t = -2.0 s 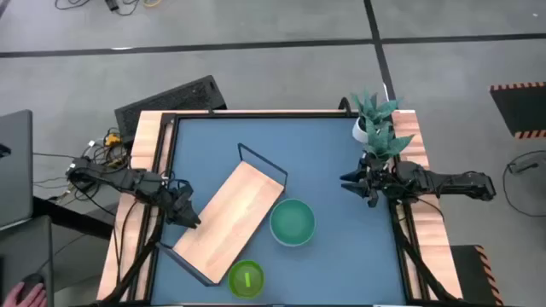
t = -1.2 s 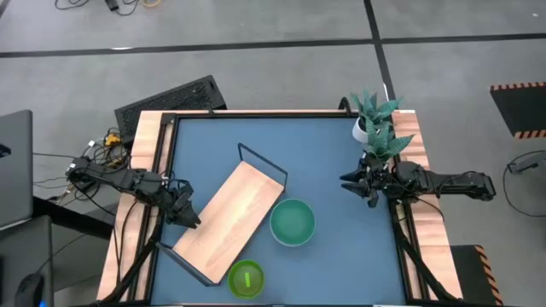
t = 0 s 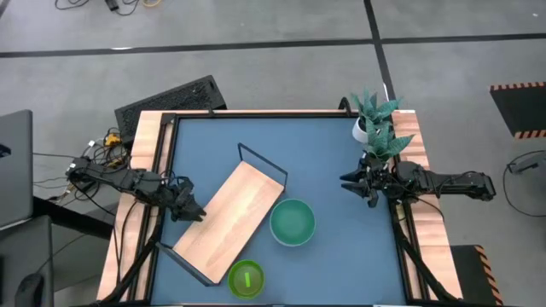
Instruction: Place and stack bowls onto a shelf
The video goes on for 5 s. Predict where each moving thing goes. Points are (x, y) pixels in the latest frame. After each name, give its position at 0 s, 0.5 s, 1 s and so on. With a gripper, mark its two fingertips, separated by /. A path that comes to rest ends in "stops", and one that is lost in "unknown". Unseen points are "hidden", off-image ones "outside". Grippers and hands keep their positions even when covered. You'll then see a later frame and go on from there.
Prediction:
robot's left gripper: (203, 220)/(206, 214) (207, 214)/(209, 208) (206, 213)/(209, 208) (211, 199)/(214, 193) (212, 202)/(216, 198) (204, 161)/(194, 161) (217, 179)/(219, 189) (223, 214)/(227, 228) (226, 222)/(231, 238) (231, 243)/(234, 260) (235, 255)/(238, 269)

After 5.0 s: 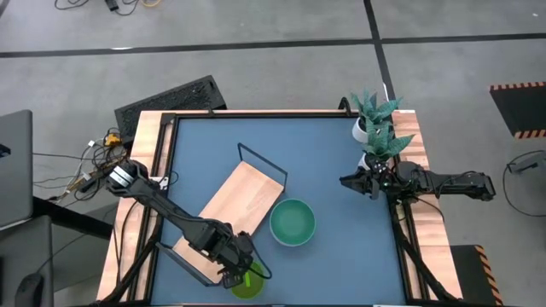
lime green bowl: (246, 279) (246, 279) (246, 279) (244, 280) (240, 284) (243, 273) (241, 272) (244, 267) (231, 253) (216, 249) (200, 244)
translucent purple bowl: hidden hidden hidden hidden hidden hidden (250, 267) (260, 258) stops
red bowl: hidden hidden hidden hidden hidden hidden (250, 267) (260, 258) stops
robot's left gripper: (235, 255)/(238, 269) (237, 261)/(240, 275) (237, 261)/(239, 270) (237, 264)/(238, 268) (237, 267)/(237, 267) (238, 254)/(238, 254) (240, 252)/(240, 253) (242, 248)/(242, 248) (226, 234)/(226, 234) (208, 230)/(208, 230) (198, 228)/(198, 228)

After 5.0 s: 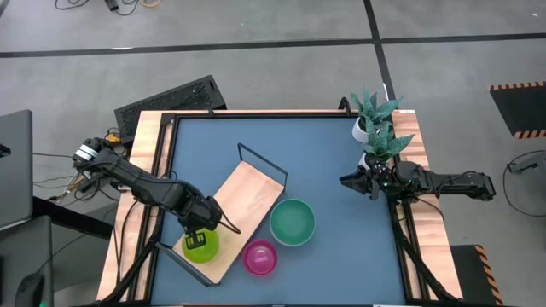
robot's left gripper: (198, 228)/(198, 228) (202, 228)/(202, 228) (202, 227)/(202, 227) (203, 230)/(203, 230) (203, 226)/(203, 231) (223, 210)/(226, 219) (249, 221)/(252, 231) (256, 230)/(258, 240) (259, 234)/(260, 243) (260, 236)/(260, 245) (260, 238)/(261, 247)

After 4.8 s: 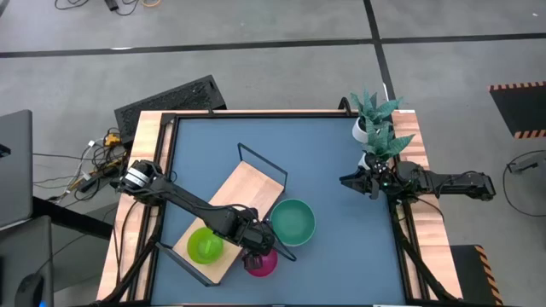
robot's left gripper: (260, 239)/(261, 248) (260, 240)/(260, 244) (258, 241)/(258, 241) (258, 237)/(259, 240) (260, 239)/(260, 246) (260, 239)/(261, 244) (261, 241)/(262, 246) (260, 241)/(260, 242) (259, 237)/(259, 237) (255, 235)/(255, 235) (252, 236)/(252, 236)

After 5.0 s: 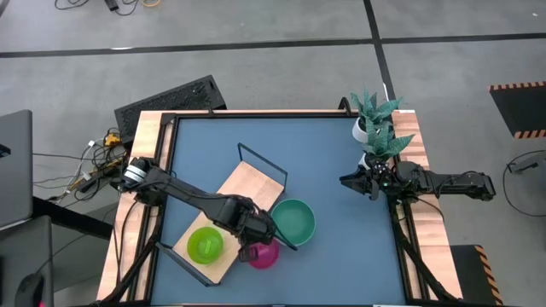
robot's left gripper: (252, 236)/(252, 236) (260, 234)/(260, 237) (259, 232)/(259, 240) (260, 233)/(260, 241) (260, 236)/(260, 236) (260, 235)/(260, 243) (260, 238)/(260, 239) (259, 237)/(259, 237) (260, 232)/(260, 232) (262, 239)/(262, 239) (265, 236)/(265, 236)

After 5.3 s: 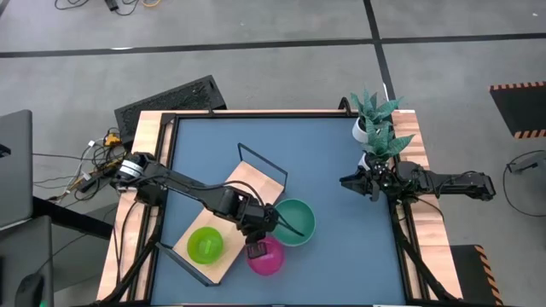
translucent purple bowl: (265, 257) (241, 244) (206, 240) (200, 243) stops
robot's left gripper: (263, 238)/(263, 238) (236, 224)/(236, 224) (204, 222)/(204, 222) (199, 226)/(199, 226) (200, 229)/(200, 229) (203, 223)/(204, 229) (235, 207)/(238, 216) (263, 225)/(265, 234) (267, 237)/(267, 246) (268, 231)/(270, 239) (267, 237)/(268, 245)

